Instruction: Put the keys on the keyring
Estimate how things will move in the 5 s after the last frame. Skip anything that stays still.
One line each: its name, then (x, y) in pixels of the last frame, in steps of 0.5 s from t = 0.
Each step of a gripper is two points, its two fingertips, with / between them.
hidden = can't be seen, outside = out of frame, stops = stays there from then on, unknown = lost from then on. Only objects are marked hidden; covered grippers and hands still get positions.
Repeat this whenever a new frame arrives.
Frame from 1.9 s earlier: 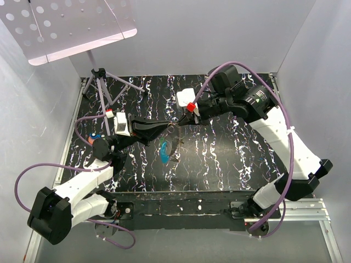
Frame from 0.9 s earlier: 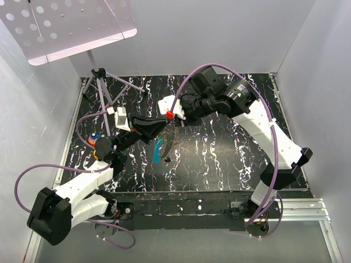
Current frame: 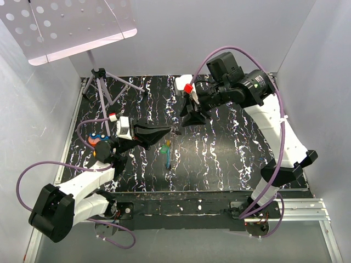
large keyring with blue grip and keys: (170, 148) (172, 146) (171, 150) (170, 148) (170, 146) (169, 146) (169, 146) (177, 144) stops
robot's left gripper: (170, 128)/(170, 128) (171, 128)/(171, 128) (170, 127)/(170, 127) (170, 126)/(170, 126) (170, 126)/(170, 126) (169, 124)/(169, 124) (167, 122)/(167, 124) (161, 112)/(163, 130) (175, 121)/(176, 129) (178, 127)/(178, 131) (178, 128)/(178, 128)
robot's right gripper: (181, 126)/(179, 116) (177, 129)/(175, 123) (174, 128)/(173, 123) (173, 127)/(172, 123) (173, 127)/(172, 123) (171, 127)/(171, 126) (171, 125)/(171, 125) (178, 127)/(178, 127) stops

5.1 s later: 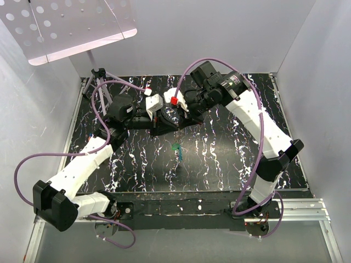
large keyring with blue grip and keys: (179, 145) (174, 137) (172, 123) (171, 128) (171, 134) (171, 131) (169, 134) (169, 134) (169, 137) (168, 136) (166, 136)
robot's left gripper: (178, 128)/(178, 128) (171, 121)/(171, 121) (169, 105)/(169, 105) (171, 110)/(171, 110) (171, 110)/(171, 110) stops
robot's right gripper: (179, 128)/(179, 128) (184, 121)/(182, 112) (183, 111)/(181, 102) (178, 114)/(176, 107) (178, 111)/(177, 110) (175, 116)/(175, 116) (178, 111)/(178, 106) (175, 113)/(175, 109) (173, 116)/(172, 112) (173, 118)/(172, 114) (170, 117)/(169, 115)

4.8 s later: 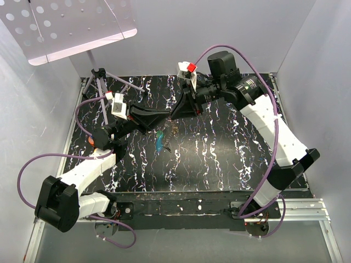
large keyring with blue grip and keys: (166, 135) (167, 136) (179, 141) (180, 142) (182, 144) (183, 144) (182, 144) (179, 144) (170, 134) stops
robot's left gripper: (170, 112)/(170, 112) (168, 112)/(168, 112) (158, 103)/(162, 120) (178, 123)/(179, 132) (180, 125)/(181, 129) (182, 126)/(182, 129) (183, 126)/(183, 126) (182, 126)/(182, 126) (167, 114)/(167, 114) (166, 110)/(166, 110) (167, 110)/(167, 110)
robot's right gripper: (171, 118)/(170, 115) (169, 116)/(169, 116) (179, 123)/(179, 123) (183, 126)/(183, 126) (184, 127)/(184, 127) (184, 127)/(184, 127) (184, 127)/(184, 127) (183, 130)/(183, 123) (187, 114)/(186, 105) (181, 107)/(180, 98) (176, 113)/(175, 106)

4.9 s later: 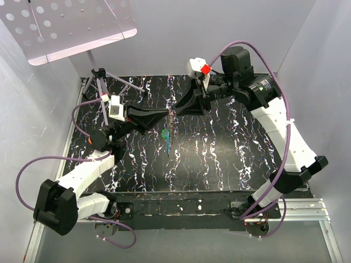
large keyring with blue grip and keys: (170, 133) (170, 132) (163, 129) (163, 129) (165, 131) (164, 132) (164, 132) (163, 132) (163, 132) (175, 135) (180, 141)
robot's left gripper: (167, 110)/(167, 110) (167, 110)/(167, 110) (166, 107)/(166, 107) (163, 105)/(163, 105) (164, 107)/(164, 107) (165, 108)/(165, 108) (165, 108)/(165, 108) (165, 108)/(165, 108) (165, 108)/(165, 108) (158, 101)/(162, 119) (170, 114)/(171, 119)
robot's right gripper: (177, 114)/(175, 106) (175, 111)/(175, 111) (170, 113)/(170, 113) (167, 113)/(167, 111) (175, 107)/(175, 104) (171, 110)/(171, 106) (169, 113)/(168, 109) (168, 113)/(167, 111) (167, 112)/(167, 112) (177, 117)/(177, 117) (182, 125)/(182, 125)

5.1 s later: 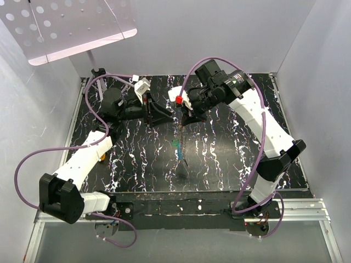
large keyring with blue grip and keys: (180, 143) (178, 142) (181, 143) (182, 143) (182, 143) (176, 140) (174, 128) (172, 125) stops
robot's left gripper: (172, 115)/(173, 119) (178, 120)/(178, 123) (180, 123)/(181, 125) (181, 125)/(181, 125) (182, 125)/(182, 125) (176, 122)/(176, 122) (168, 104)/(168, 104) stops
robot's right gripper: (182, 125)/(182, 125) (181, 125)/(181, 125) (181, 126)/(181, 126) (182, 126)/(182, 126) (183, 127)/(182, 126) (185, 121)/(184, 113) (180, 110)/(179, 104) (175, 97)/(174, 94) (171, 101)/(170, 99) (170, 102)/(170, 101) (170, 103)/(170, 103)

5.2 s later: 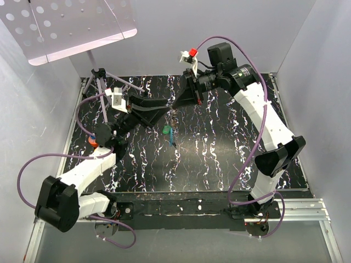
large keyring with blue grip and keys: (172, 127) (179, 138) (180, 142) (181, 143) (182, 144) (181, 144) (182, 144) (181, 143) (182, 140) (180, 139) (179, 139)
robot's left gripper: (167, 100)/(168, 106) (167, 104)/(169, 116) (178, 117)/(178, 122) (181, 122)/(181, 124) (181, 124)/(181, 124) (181, 124)/(181, 125) (182, 125)/(182, 125) (181, 124)/(181, 124) (179, 121)/(179, 121) (179, 119)/(179, 119) (179, 117)/(179, 117)
robot's right gripper: (172, 106)/(172, 106) (181, 120)/(181, 120) (181, 123)/(181, 123) (181, 123)/(181, 123) (182, 124)/(182, 124) (182, 124)/(182, 124) (182, 125)/(182, 125) (187, 117)/(186, 113) (186, 112)/(186, 110) (185, 114)/(185, 112) (184, 116)/(185, 114)

